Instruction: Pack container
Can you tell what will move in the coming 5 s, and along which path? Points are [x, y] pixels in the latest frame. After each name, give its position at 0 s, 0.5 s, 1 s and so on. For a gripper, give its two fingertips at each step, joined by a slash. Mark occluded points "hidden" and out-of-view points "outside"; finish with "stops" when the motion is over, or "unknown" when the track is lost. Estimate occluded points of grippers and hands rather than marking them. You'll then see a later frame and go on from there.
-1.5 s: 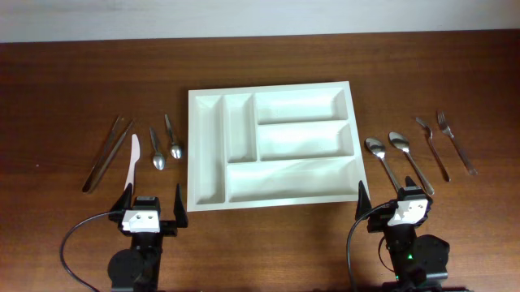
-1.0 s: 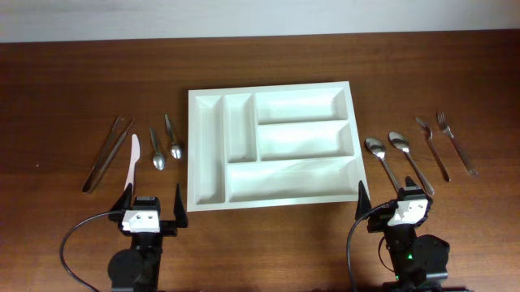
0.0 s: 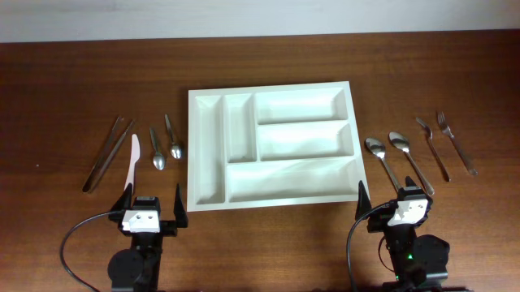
robot's right gripper: [361, 183]/[404, 178] [361, 183]/[404, 178] [361, 183]/[404, 178] [361, 183]/[404, 178] [361, 183]/[404, 178] [388, 168]/[433, 175] [421, 118]/[464, 130] [411, 122]/[447, 126] [424, 133]/[459, 125] [425, 143]/[451, 137] [415, 147]/[438, 143]

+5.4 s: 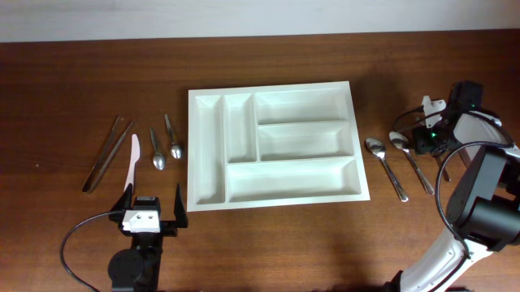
metal fork: [433, 148] [434, 148] [432, 103] [369, 73] hidden [301, 114] stops
robot's right gripper: [415, 146]/[437, 143] [432, 146]/[435, 146] [431, 126]/[431, 126] [360, 54]/[360, 54] [293, 84]/[293, 84] [296, 113]/[297, 91] [362, 100]/[380, 80] [453, 112]/[478, 104] [459, 126]/[479, 123] [446, 135]/[458, 134] [444, 135]/[444, 135]

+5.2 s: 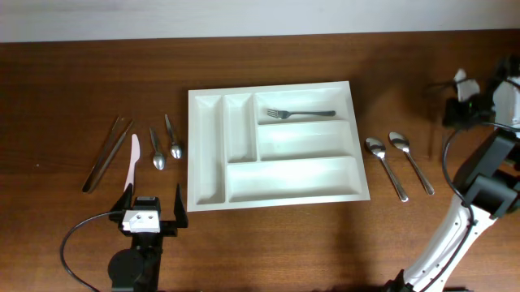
metal fork: hidden [356, 71] [307, 103] [300, 116] stops
large metal spoon: [410, 161] [410, 161] [410, 161] [410, 161] [410, 161] [410, 161] [410, 160] [411, 156] [399, 138] [349, 96] [321, 113]
robot's right gripper: [443, 120]/[443, 120] [342, 58]/[343, 58] [294, 100]/[294, 100] [295, 117]/[295, 98] [347, 109]/[364, 94] [399, 119]/[421, 115] [396, 149]/[416, 146] [405, 152]/[405, 152] [407, 125]/[407, 125] [347, 80]/[347, 80] [297, 123]/[297, 123]

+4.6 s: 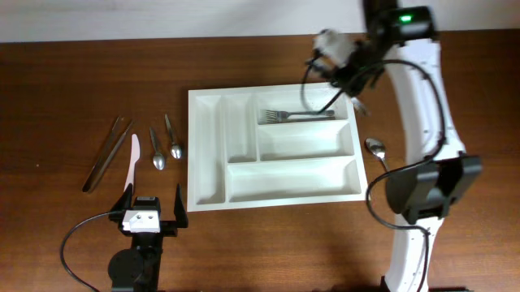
large metal spoon: [339, 88] [316, 120] [302, 142] [300, 149] stops
large metal spoon: [386, 167] hidden hidden [386, 167] [386, 167] [386, 167] [386, 167] [386, 167] [388, 167] [401, 122] [363, 122]
robot's right gripper: [329, 86]/[329, 86] [297, 128]/[297, 128] [297, 143]/[298, 132] [344, 104]/[353, 93] [394, 135]/[408, 128] [389, 158]/[414, 149] [379, 166]/[400, 159] [374, 169]/[394, 162] [384, 165]/[386, 164] [396, 132]/[397, 132] [341, 119]/[341, 119]

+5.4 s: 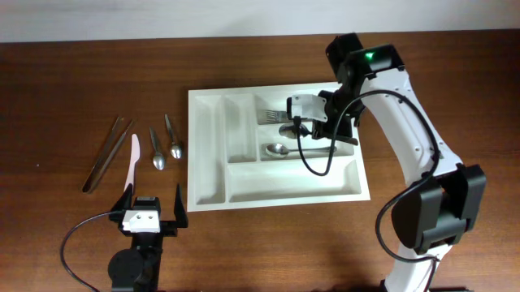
robot's left gripper: [132, 185]/[177, 185] [132, 185]/[177, 185] [132, 185]/[177, 185] [132, 185]/[177, 185] [132, 185]/[177, 185] [132, 185]/[177, 185] [110, 178]/[161, 176] [100, 141]/[153, 140] [122, 93]/[158, 93] [125, 118]/[159, 112] [139, 131]/[166, 127]
robot's right gripper: [314, 137]/[314, 137] [308, 135]/[308, 135] [308, 143]/[306, 125] [319, 107]/[342, 81] [390, 88]/[427, 85] stops

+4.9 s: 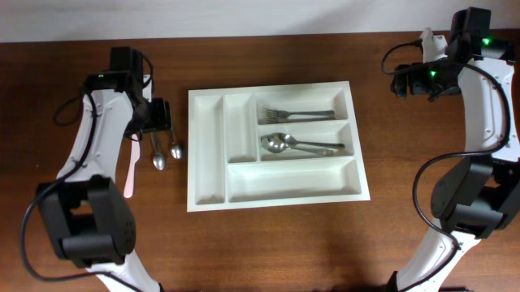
small metal teaspoon: [157, 150] [157, 150] [157, 150] [156, 147] [154, 138] [152, 129] [185, 109] [225, 108] [236, 117] [240, 127] [242, 131]
robot's left gripper: [139, 130]/[166, 126] [133, 126]/[156, 122] [145, 135]/[161, 132] [151, 143]/[165, 140] [158, 142]/[160, 142] [153, 124]/[155, 124] [175, 90]/[177, 90] [228, 95]/[230, 95] [236, 107]/[238, 107] [227, 115]/[244, 112] [166, 112]/[184, 106]

